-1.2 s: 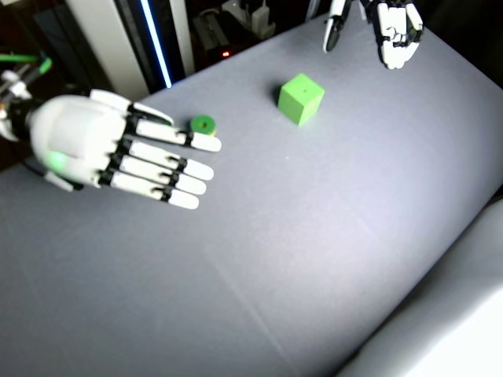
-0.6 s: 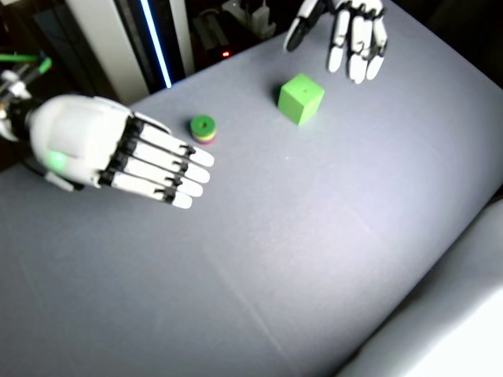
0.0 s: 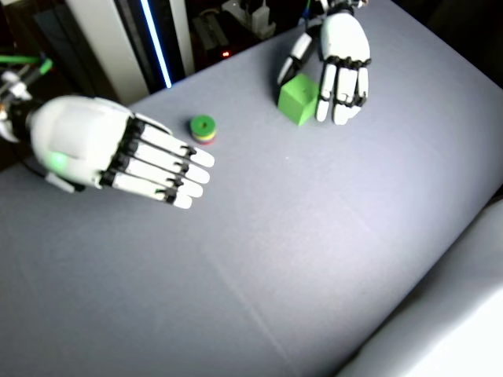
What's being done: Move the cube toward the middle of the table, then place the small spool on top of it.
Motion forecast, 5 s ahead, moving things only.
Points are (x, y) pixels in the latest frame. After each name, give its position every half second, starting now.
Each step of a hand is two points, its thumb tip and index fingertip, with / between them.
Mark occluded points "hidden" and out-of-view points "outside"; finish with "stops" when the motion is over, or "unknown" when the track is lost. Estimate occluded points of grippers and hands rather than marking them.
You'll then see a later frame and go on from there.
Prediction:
green cube: (301, 99) (310, 104) (299, 135) (296, 154) stops
left robot hand: (171, 134)/(213, 162) (172, 135)/(214, 163) (173, 139)/(216, 163) (178, 141)/(223, 161) (187, 119)/(232, 128) (198, 108)/(240, 103) (203, 111)/(237, 107) (206, 118)/(232, 116) (203, 119)/(234, 119) (201, 120)/(233, 122) (231, 125)/(262, 126)
right robot hand: (281, 84)/(321, 119) (303, 85)/(323, 119) (294, 113)/(311, 155) (286, 135)/(310, 179) (307, 99)/(343, 127) (315, 54)/(359, 65) (318, 45)/(365, 53) (321, 46)/(369, 52) (320, 48)/(368, 56) stops

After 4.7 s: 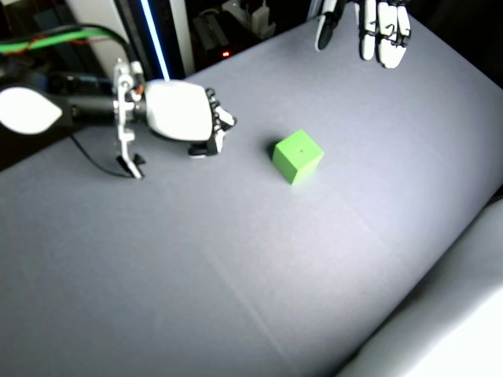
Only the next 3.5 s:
small multicolored spool: hidden (270, 145) (283, 144) (294, 143) (297, 144) (299, 143) (302, 141) (304, 139)
left robot hand: (200, 120)/(229, 124) (251, 129)/(283, 127) (283, 131)/(318, 133) (292, 130)/(329, 135) (290, 131)/(332, 136) (288, 133)/(336, 132) (286, 137)/(340, 125) (284, 141)/(343, 118)

